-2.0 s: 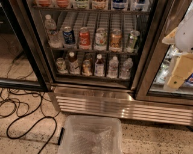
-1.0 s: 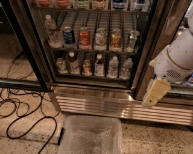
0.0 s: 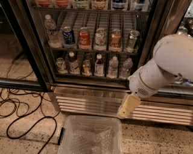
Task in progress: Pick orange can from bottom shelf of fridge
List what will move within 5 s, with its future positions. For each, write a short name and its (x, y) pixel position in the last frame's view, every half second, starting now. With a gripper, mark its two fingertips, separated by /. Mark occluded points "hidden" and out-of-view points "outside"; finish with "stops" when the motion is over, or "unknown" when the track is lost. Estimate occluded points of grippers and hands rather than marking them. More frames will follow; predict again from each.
robot gripper: (120, 117)/(128, 79) (113, 118)/(123, 81) (104, 122)/(116, 88) (95, 127)/(109, 98) (89, 128)/(105, 103) (87, 128)/(103, 104) (85, 120)/(103, 102) (84, 112)/(103, 98) (81, 110)/(102, 97) (78, 105)/(99, 95) (77, 102)/(98, 93)

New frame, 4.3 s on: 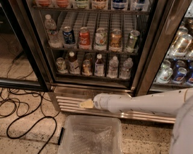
robot gripper: (79, 106)/(99, 95) (77, 103)/(98, 93) (75, 101)/(96, 93) (73, 94)/(96, 88) (72, 89)/(96, 85) (71, 86)/(96, 82) (73, 82)/(94, 78) (74, 78)/(93, 75) (75, 75)/(92, 73) (77, 74)/(92, 71) (79, 72)/(92, 70)

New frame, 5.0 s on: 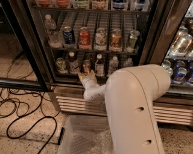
robot gripper: (79, 72)/(92, 70) (79, 72)/(92, 70) (80, 71)/(93, 69) (80, 69)/(93, 67) (81, 67)/(93, 66) (81, 66)/(93, 65) (81, 65)/(93, 64) (81, 65)/(93, 64) (82, 65)/(93, 64) (83, 64)/(94, 64) (83, 64)/(95, 65)

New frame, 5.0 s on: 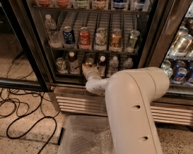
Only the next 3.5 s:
orange can: (88, 66) (89, 66) (87, 66) (86, 68) (86, 74) (85, 79) (84, 85) (82, 94)
orange can: (88, 61) (89, 61) (88, 62) (88, 64) (88, 66) stops
robot gripper: (83, 64)/(95, 65) (84, 64)/(96, 65) (82, 65)/(94, 66) (80, 66)/(92, 68) (80, 72)/(91, 74) (80, 77)/(91, 80) (79, 82)/(90, 85) (77, 90)/(88, 95)

